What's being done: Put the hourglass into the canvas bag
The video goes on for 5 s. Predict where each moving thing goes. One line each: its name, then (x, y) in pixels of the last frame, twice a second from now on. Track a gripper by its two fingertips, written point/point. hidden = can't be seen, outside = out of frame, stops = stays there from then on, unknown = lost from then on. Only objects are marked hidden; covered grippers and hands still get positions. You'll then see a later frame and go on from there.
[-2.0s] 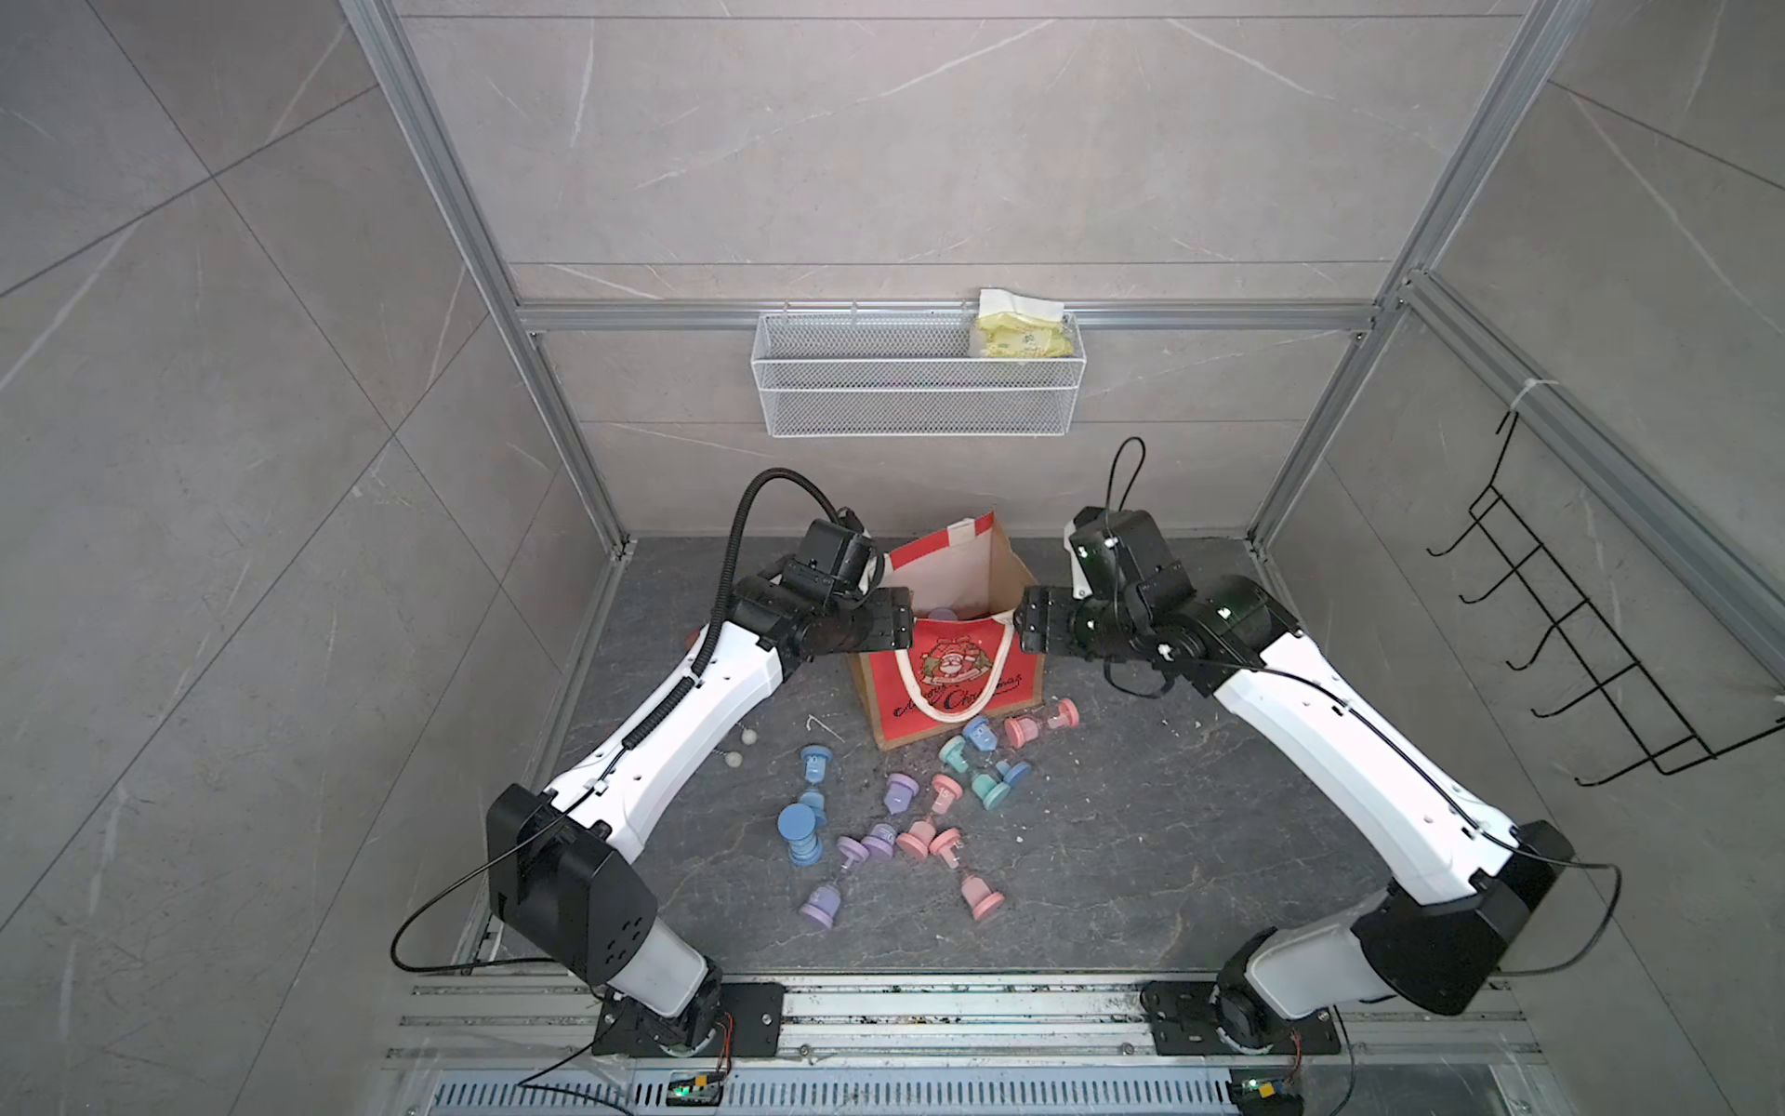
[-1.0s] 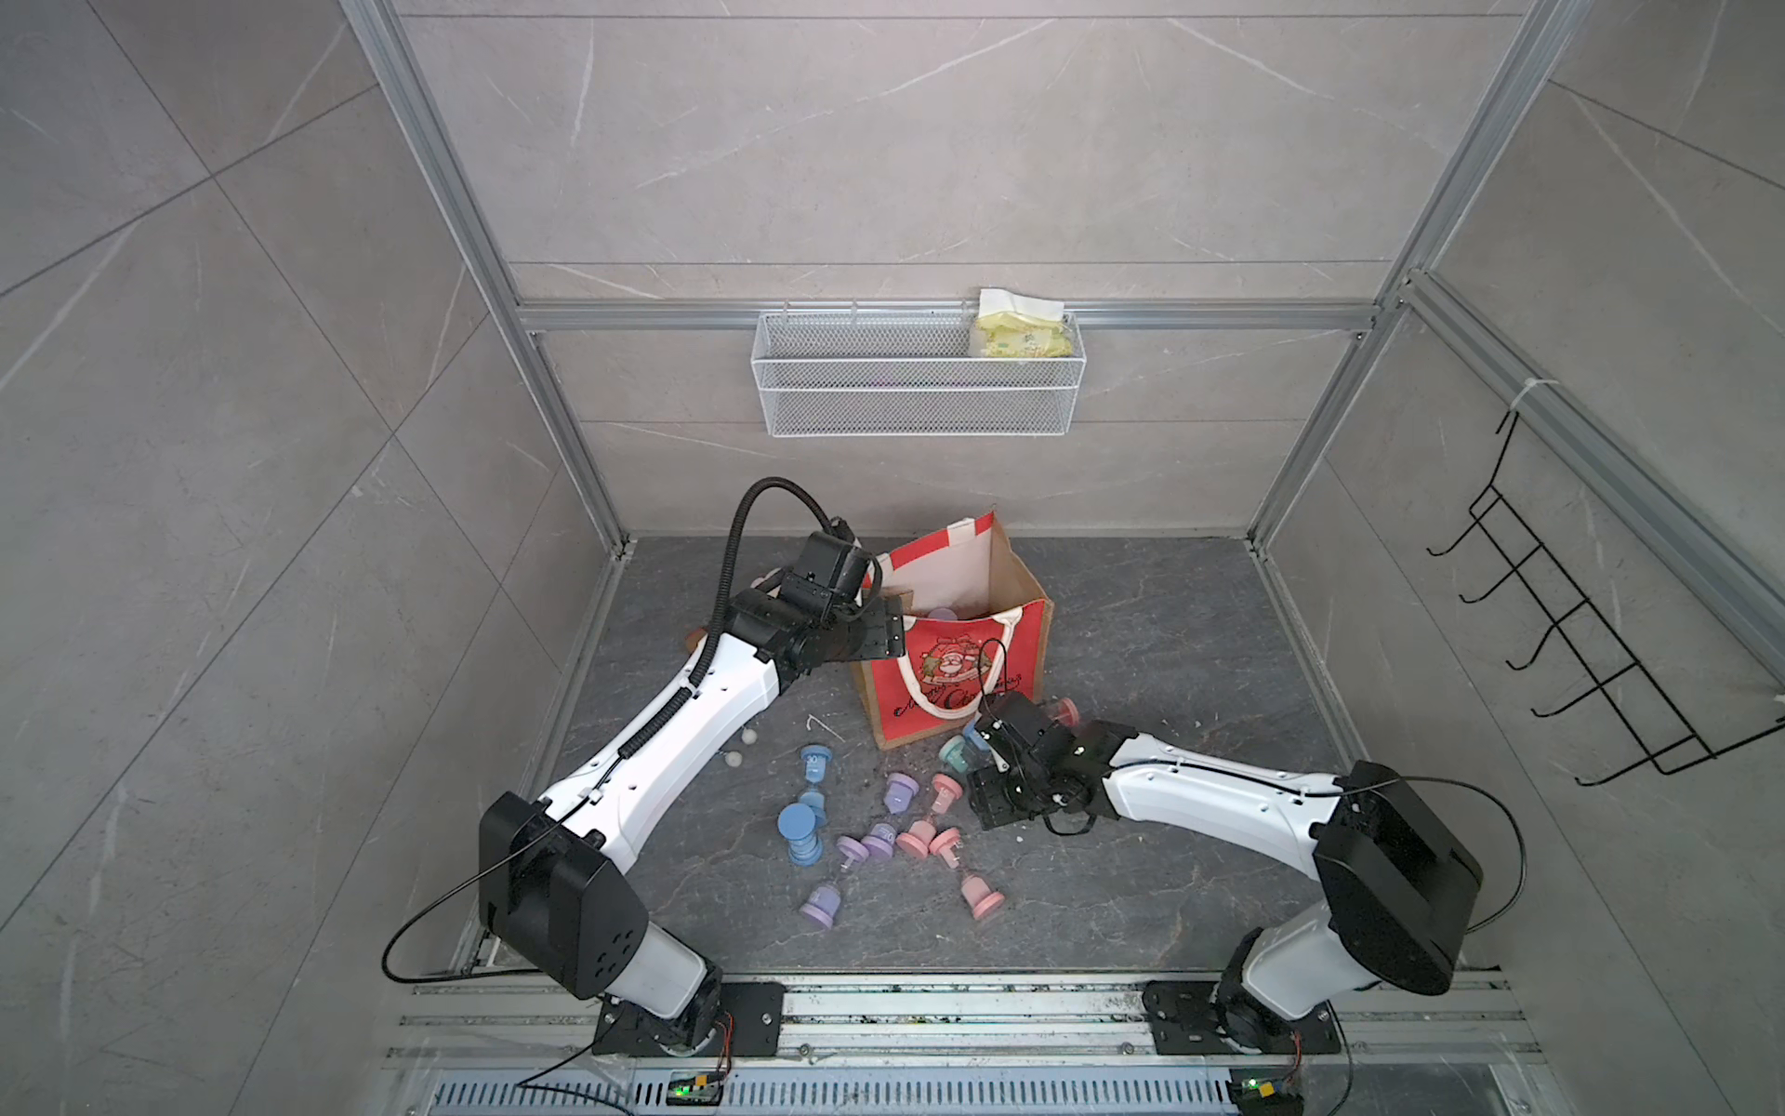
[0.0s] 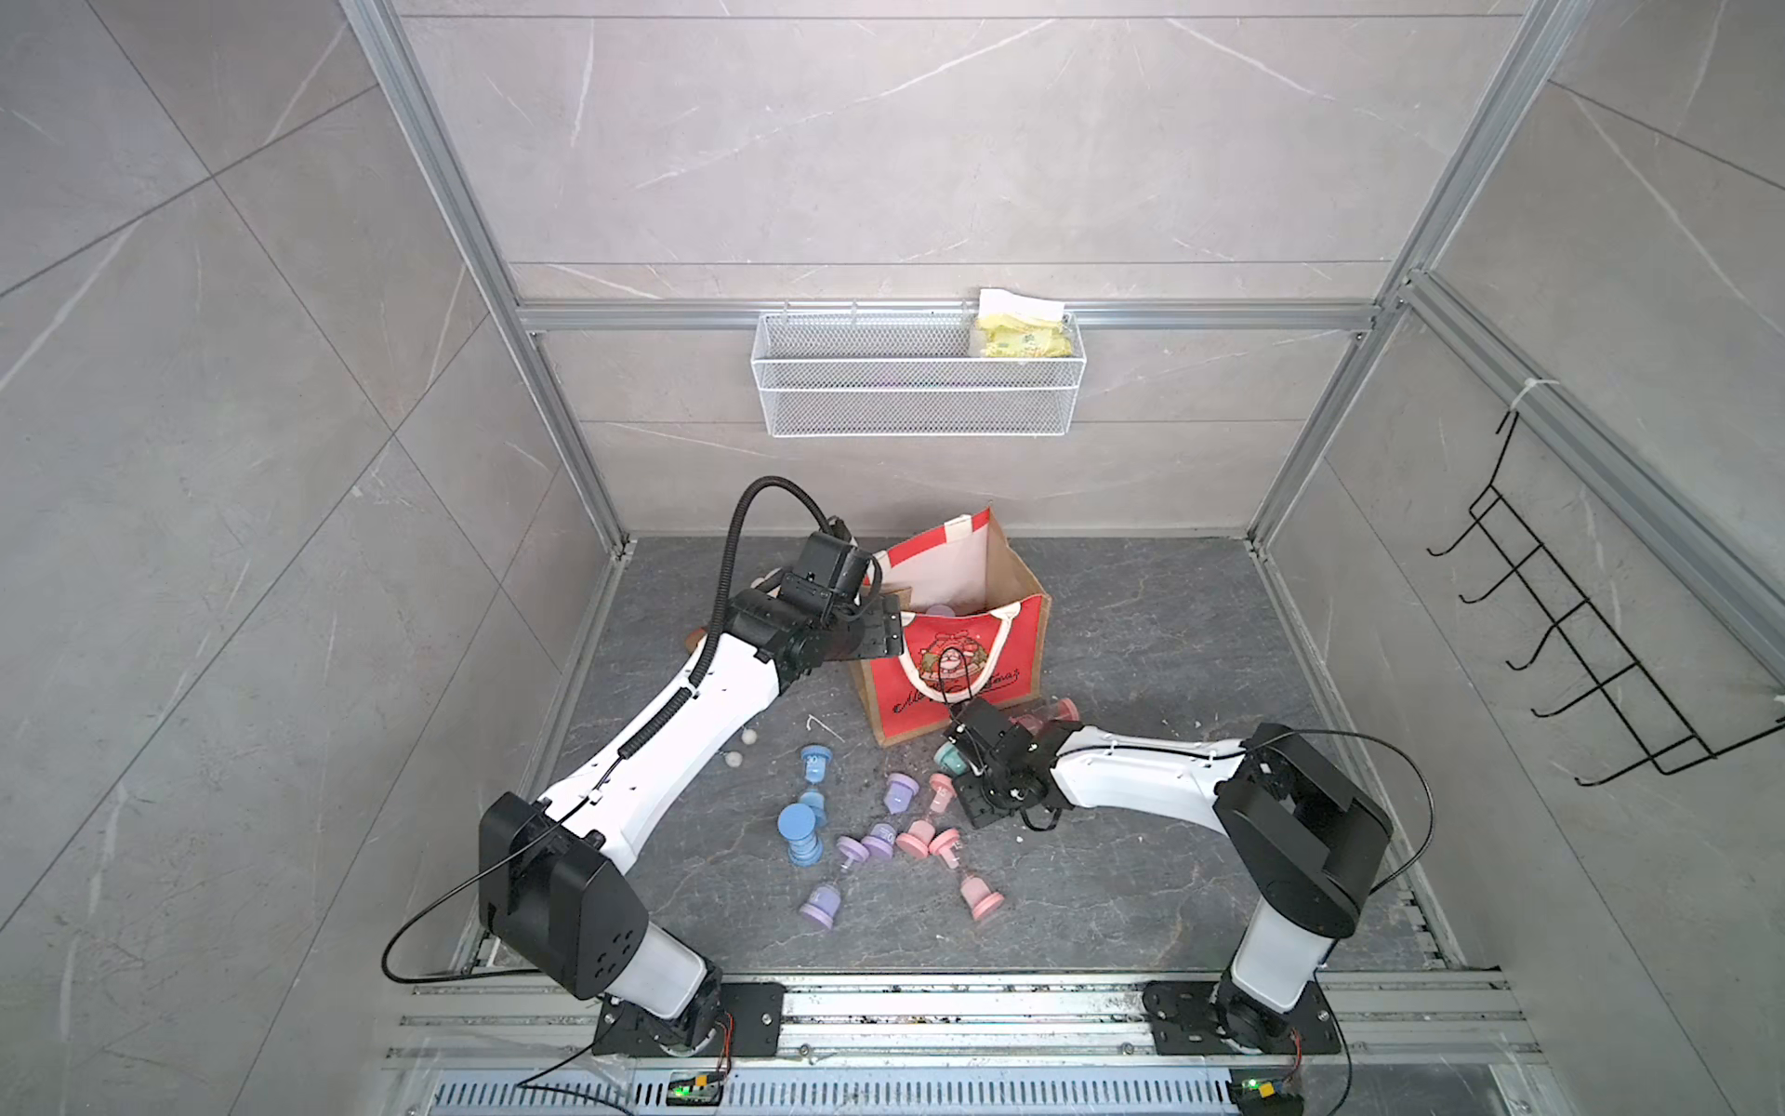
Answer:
teal hourglass: (968, 773) (971, 770) (982, 778) (996, 778) (1022, 751) (1013, 672) (987, 575) (962, 541) (957, 561) (980, 573) (973, 582)
robot's left gripper: (835, 632)/(896, 626) (835, 632)/(896, 625) (834, 631)/(896, 624) (834, 628)/(896, 622) (823, 584)/(896, 577) (836, 586)/(905, 583) (833, 573)/(898, 564) (836, 573)/(900, 562) (863, 587)/(923, 579) (886, 599)/(927, 596) (899, 608)/(907, 607)
robot's right gripper: (965, 803)/(999, 787) (967, 798)/(992, 786) (978, 810)/(1004, 797) (985, 808)/(1012, 799) (1018, 794)/(1047, 787) (1005, 703)/(1037, 699) (972, 600)/(1003, 602) (946, 563)/(975, 563) (949, 584)/(977, 582) (974, 599)/(1003, 597) (972, 616)/(1001, 613)

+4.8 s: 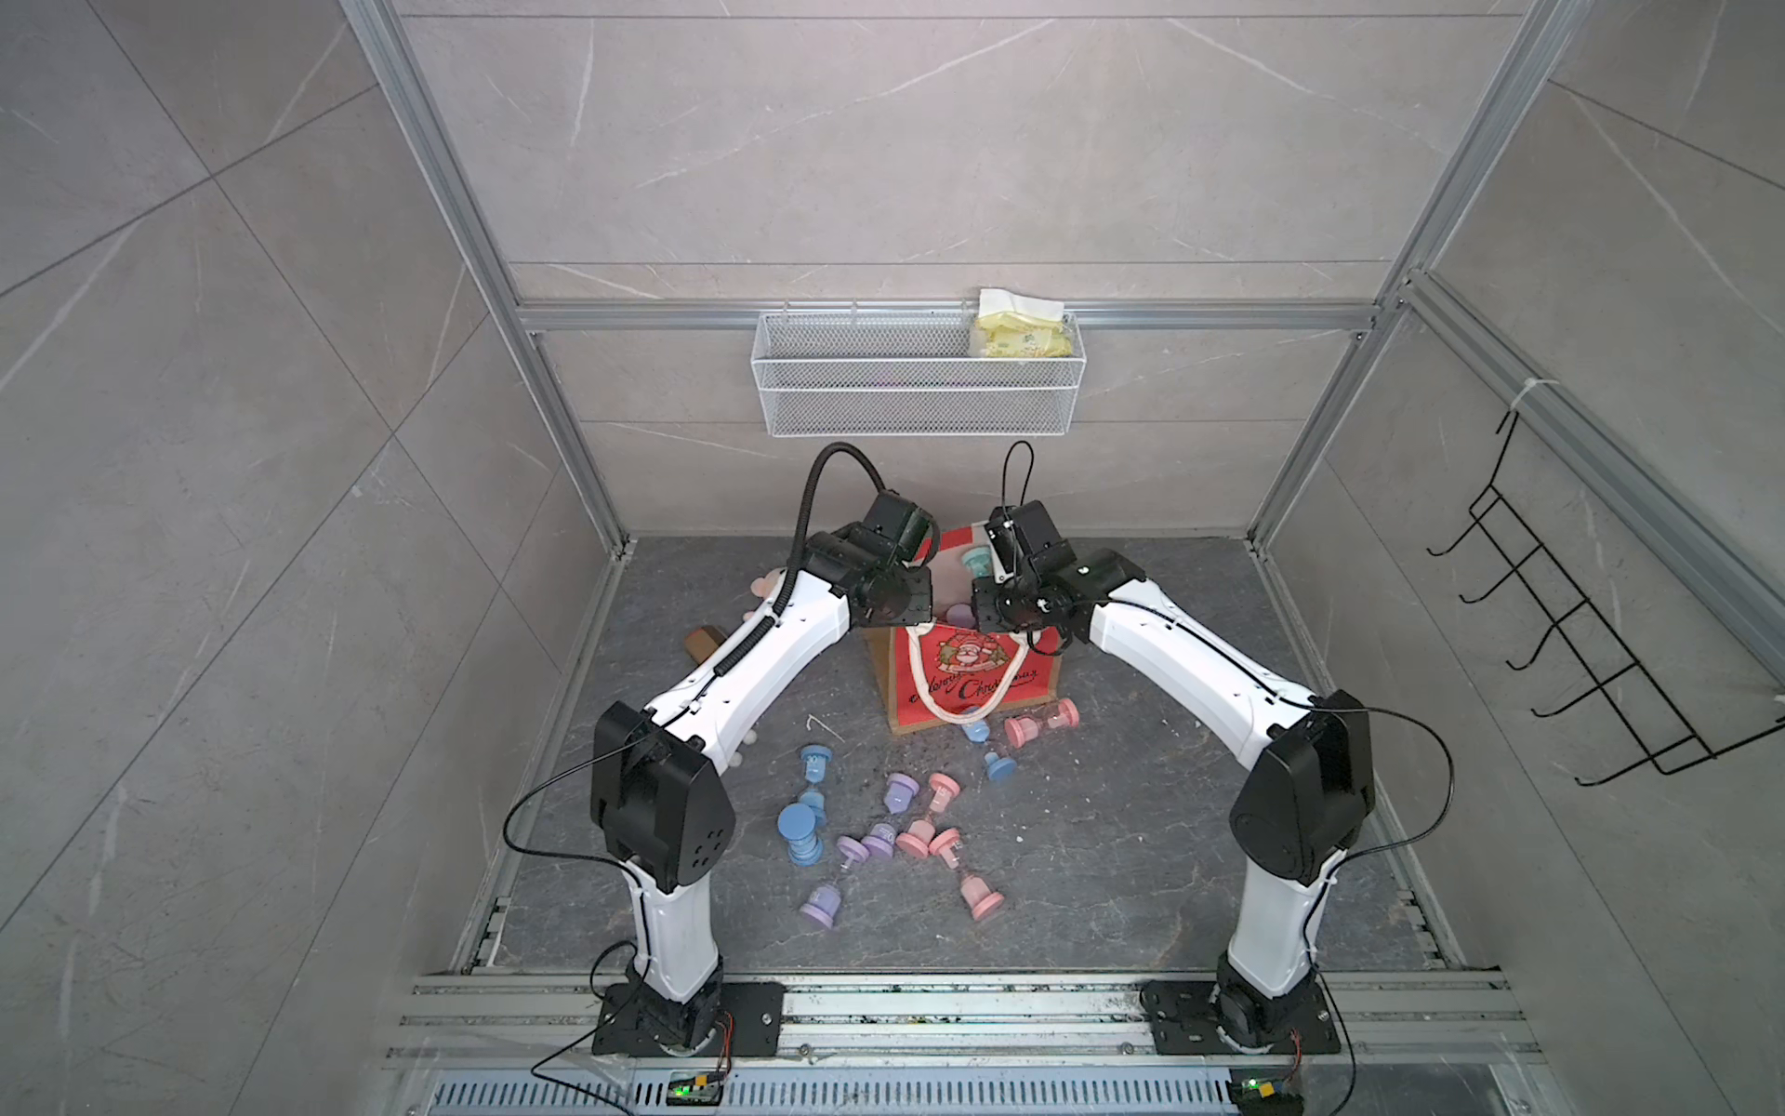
red canvas bag: (968, 633) (968, 639) (965, 639) (960, 639) (957, 639) (957, 641) (949, 634) (931, 625) stops
teal hourglass: (982, 580) (957, 586) hidden hidden hidden (934, 631) (929, 631) (907, 627) stops
purple hourglass: (959, 622) hidden hidden hidden hidden (962, 631) (957, 629) (932, 622) stops
robot's left gripper: (892, 605)/(908, 604) (901, 615)/(907, 615) (897, 621)/(903, 620) (899, 622)/(905, 621) (898, 622)/(904, 621) (896, 620)/(901, 620) (893, 617)/(898, 616) (860, 609)/(865, 608) stops
robot's right gripper: (975, 608)/(1004, 605) (952, 617)/(981, 614) (931, 631)/(959, 630) (927, 650)/(954, 649) (924, 645)/(957, 644) (920, 613)/(970, 614) (1007, 590)/(1072, 599) (1067, 695)/(1130, 712) (1035, 709)/(1089, 744) (1029, 703)/(1073, 740) (1032, 704)/(1069, 734)

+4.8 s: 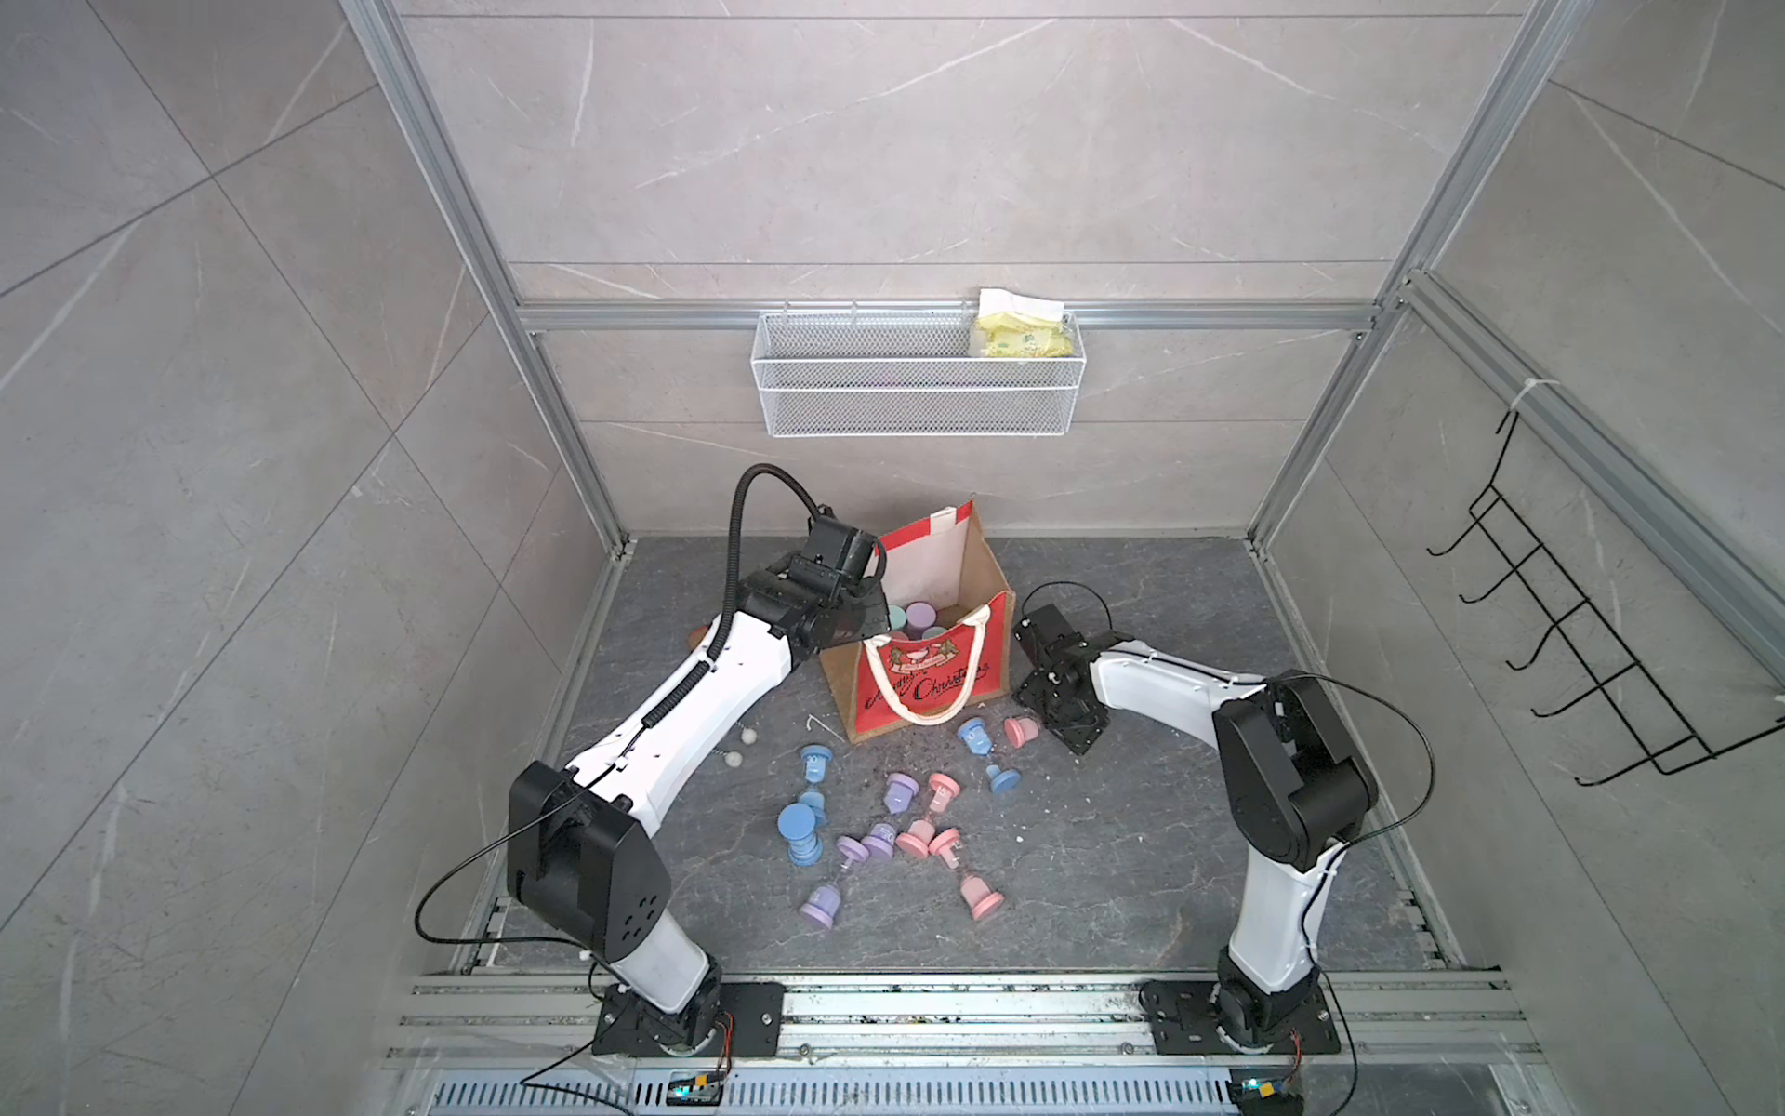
pink hourglass: (1040, 723) (1043, 727) (1046, 731) (1060, 734) (1071, 725) (1099, 697) (1064, 613) (986, 588) (946, 617) hidden hidden
robot's right gripper: (1033, 704)/(1072, 738) (1038, 708)/(1071, 734) (1049, 718)/(1071, 734) (1060, 721)/(1081, 735) (1064, 709)/(1087, 720) (1093, 673)/(1118, 683) (1060, 569)/(1088, 576) (954, 566)/(980, 568) (934, 606)/(958, 606) (931, 622)/(955, 623) (929, 627)/(960, 628)

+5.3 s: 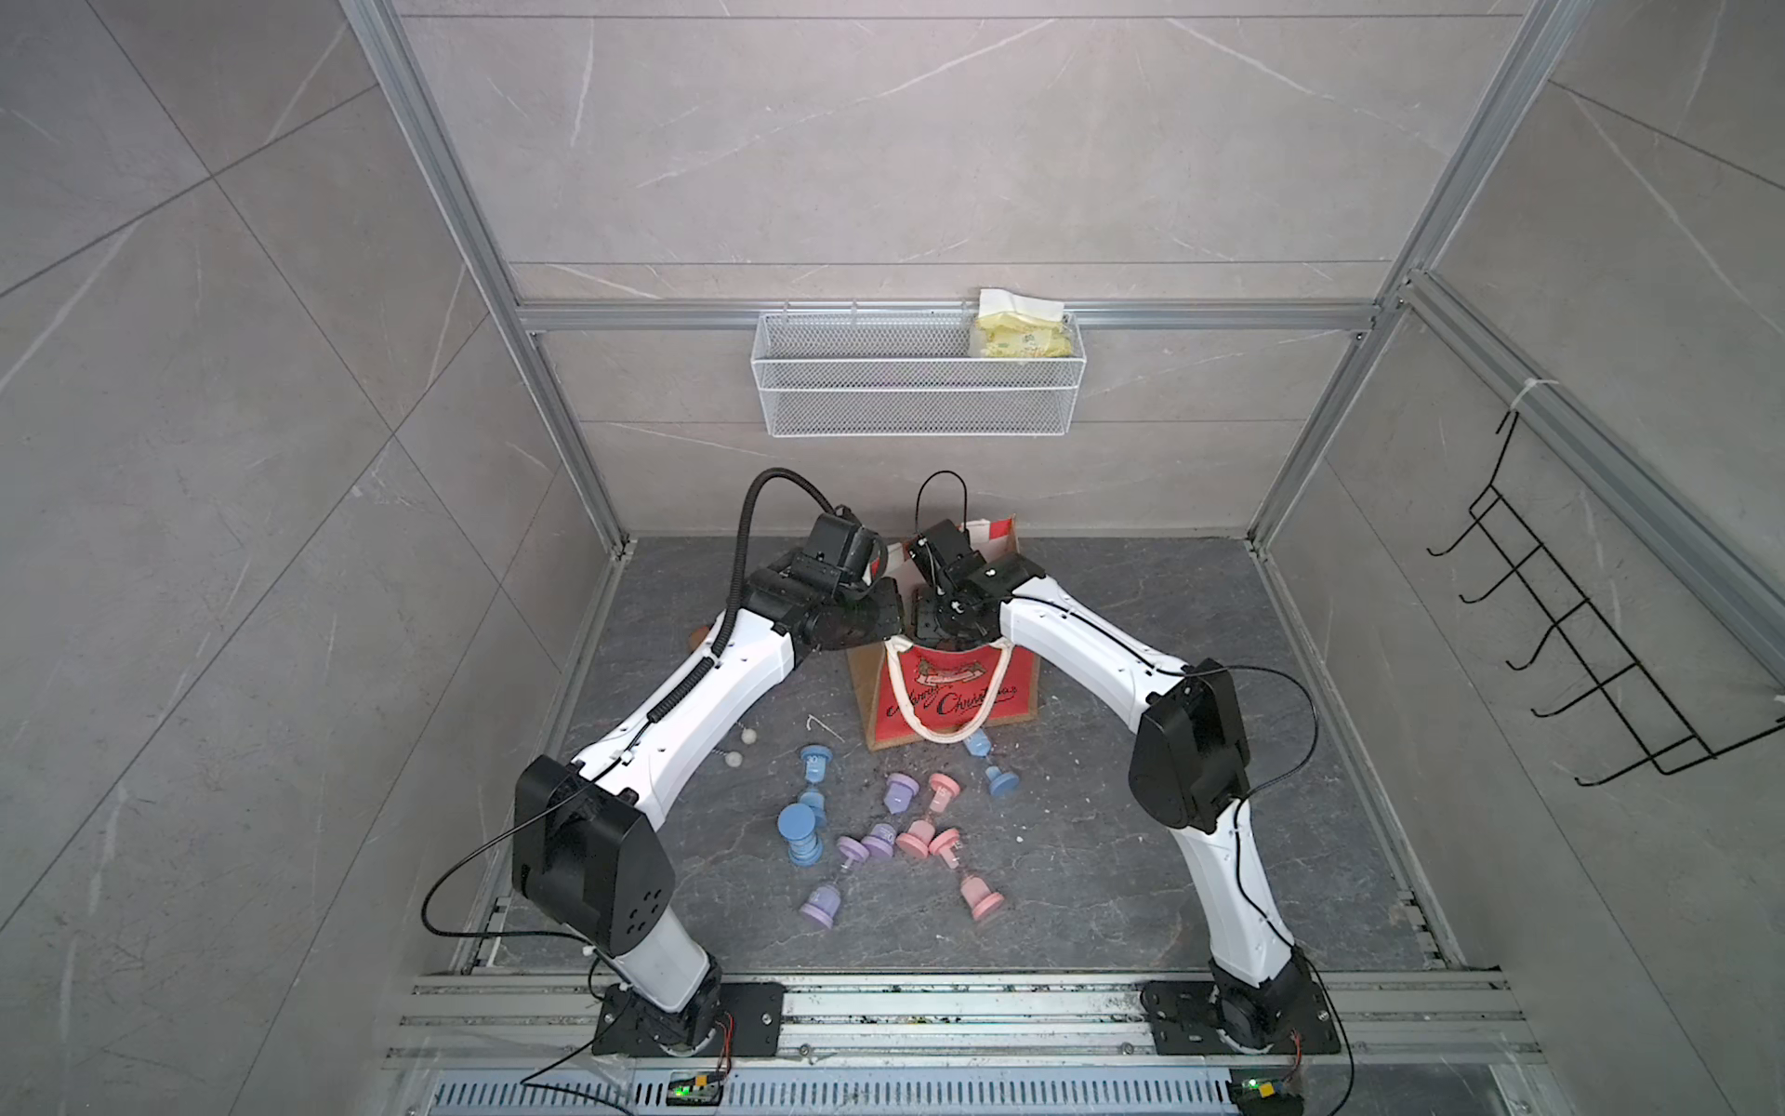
blue hourglass: (987, 762) (987, 762) (987, 759) (987, 759) (987, 759) hidden hidden hidden hidden hidden (1065, 675)
robot's right gripper: (920, 621)/(964, 623) (933, 583)/(994, 587) (979, 619)/(1053, 616) (995, 770)/(1064, 751) (979, 797)/(1035, 780) (970, 789)/(1014, 775) (969, 780)/(1006, 769) (974, 774)/(997, 767) (981, 781)/(1005, 777) (1012, 759)/(1037, 759) (1041, 697)/(1068, 697)

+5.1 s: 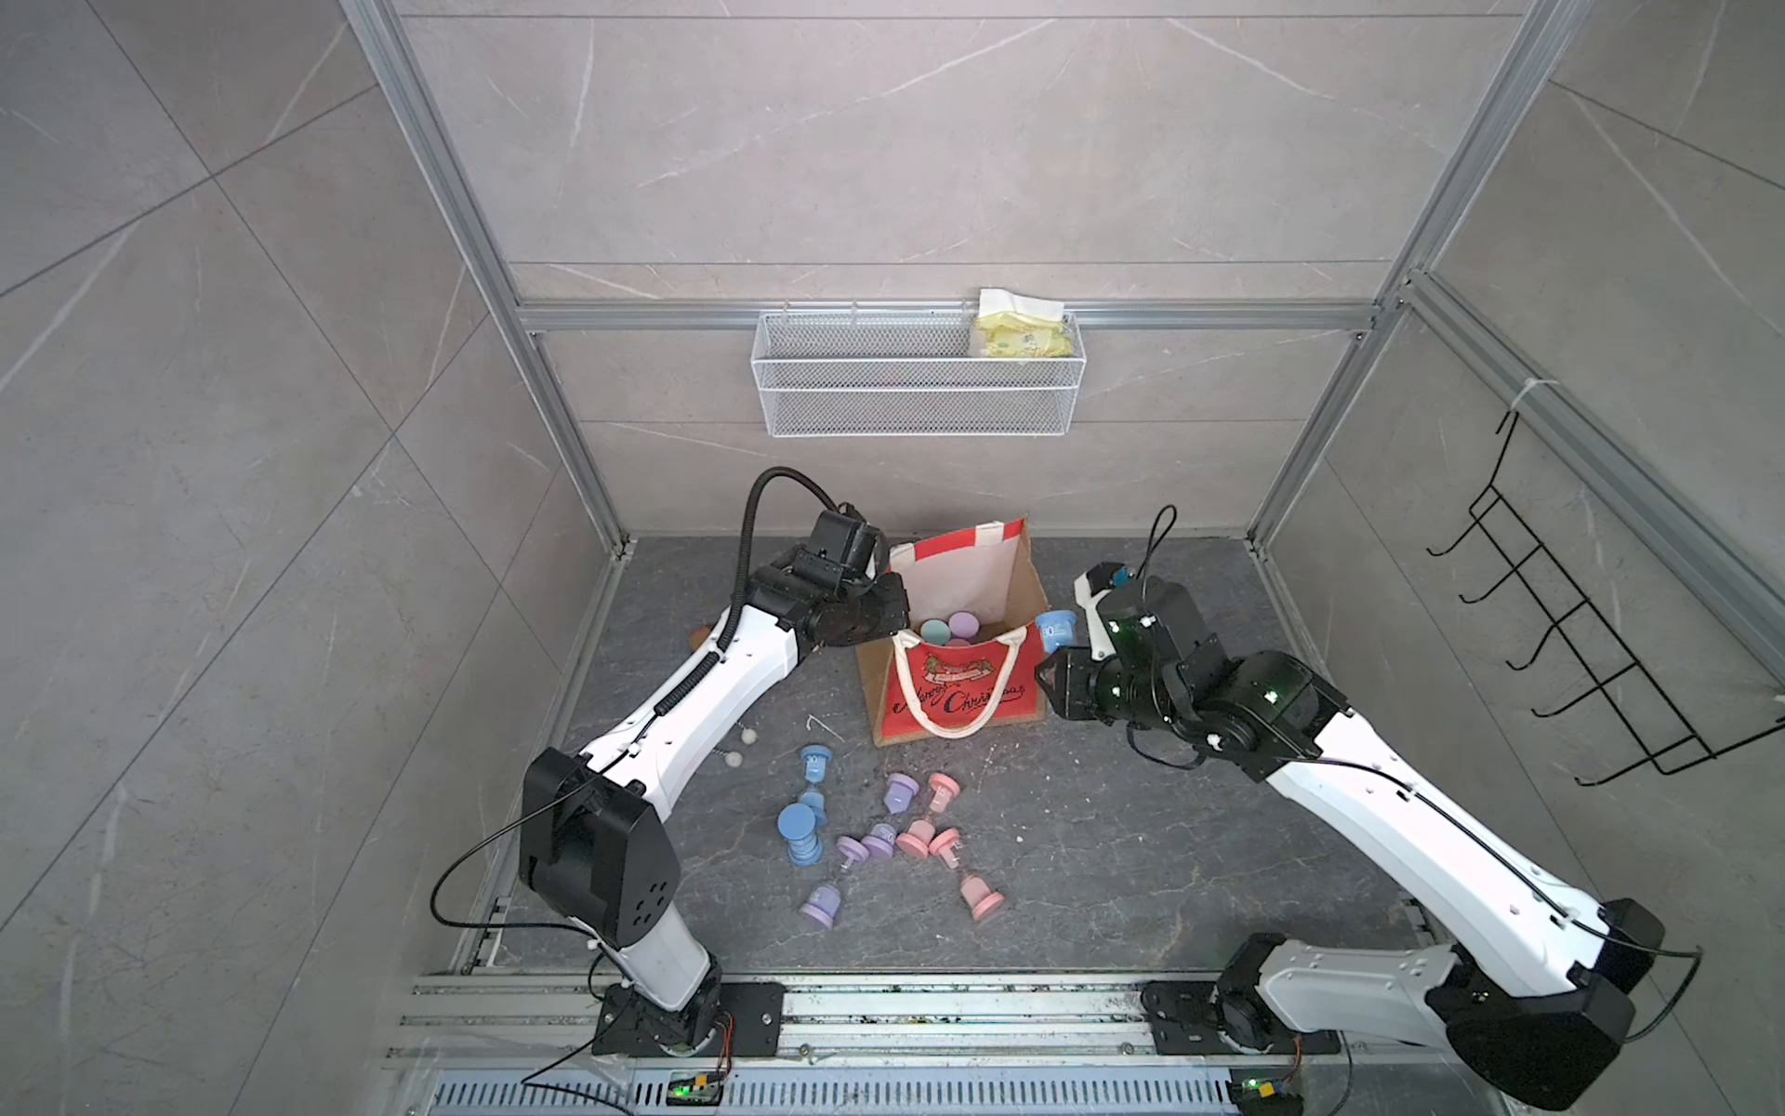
blue hourglass: (1060, 653) (987, 580) (957, 591) (954, 597) hidden hidden (965, 625) stops
robot's left gripper: (898, 615)/(903, 614) (904, 617)/(909, 615) (903, 617)/(909, 615) (907, 618)/(912, 617) (908, 619)/(913, 617) (906, 619)/(911, 617) (892, 614)/(921, 607) (873, 610)/(927, 600) (833, 625)/(907, 619) (814, 650)/(889, 646) (811, 649)/(887, 642)
robot's right gripper: (1037, 674)/(1065, 674) (968, 606)/(995, 606) (949, 617)/(975, 616) (951, 626)/(976, 627) (957, 641)/(981, 643) (953, 640)/(984, 642) (947, 610)/(996, 615) (962, 600)/(1025, 601) (963, 788)/(1027, 754) (960, 918)/(1008, 871) (959, 916)/(996, 882)

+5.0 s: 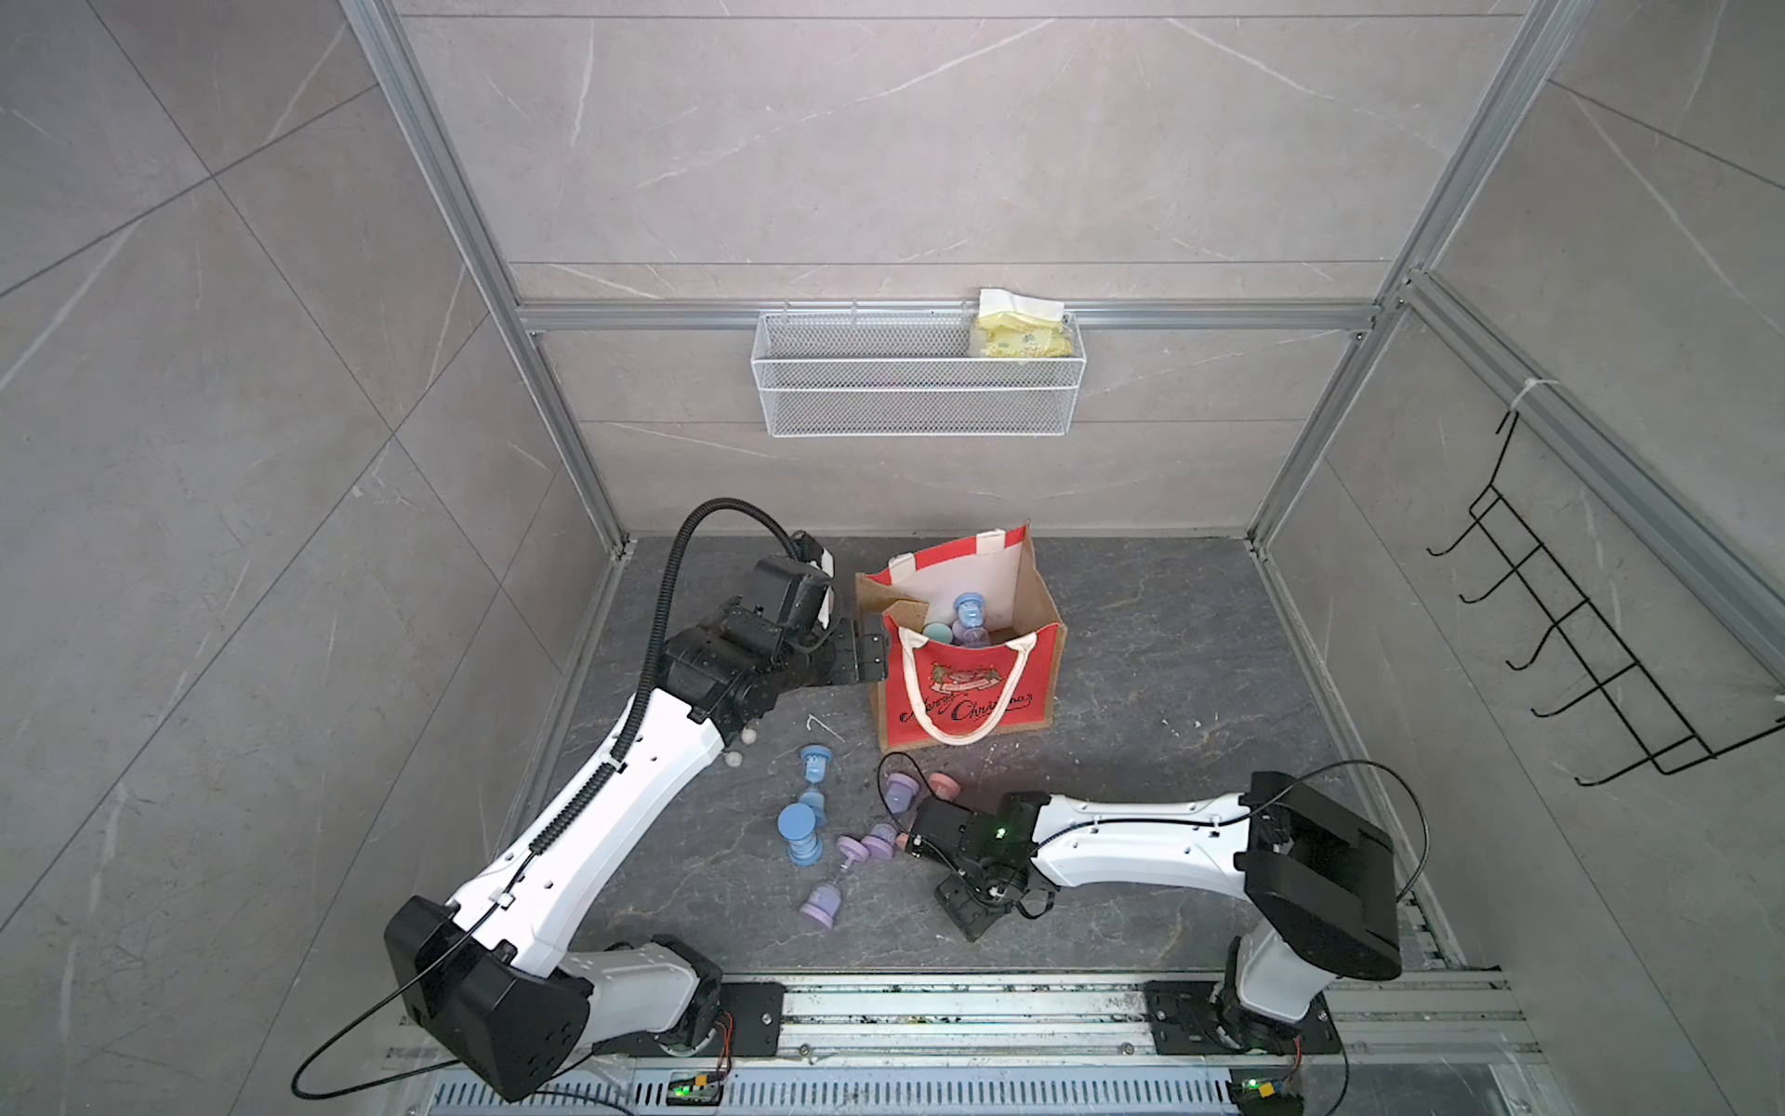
pink hourglass: hidden hidden hidden hidden (976, 748) (996, 609) (984, 575) (966, 590) (962, 608) hidden (957, 625)
robot's left gripper: (811, 648)/(887, 642) (811, 648)/(887, 641) (812, 646)/(887, 638) (813, 638)/(888, 630) (826, 606)/(901, 594) (854, 590)/(916, 574) (858, 586)/(903, 571) (876, 573)/(885, 570) stops
robot's right gripper: (960, 916)/(997, 883) (964, 909)/(988, 889) (969, 906)/(992, 887) (981, 892)/(1004, 874) (965, 781)/(991, 767) (978, 636)/(1006, 630) (967, 604)/(993, 602) (961, 626)/(986, 623) (958, 643)/(982, 639) (957, 654)/(987, 649) (957, 610)/(1016, 603)

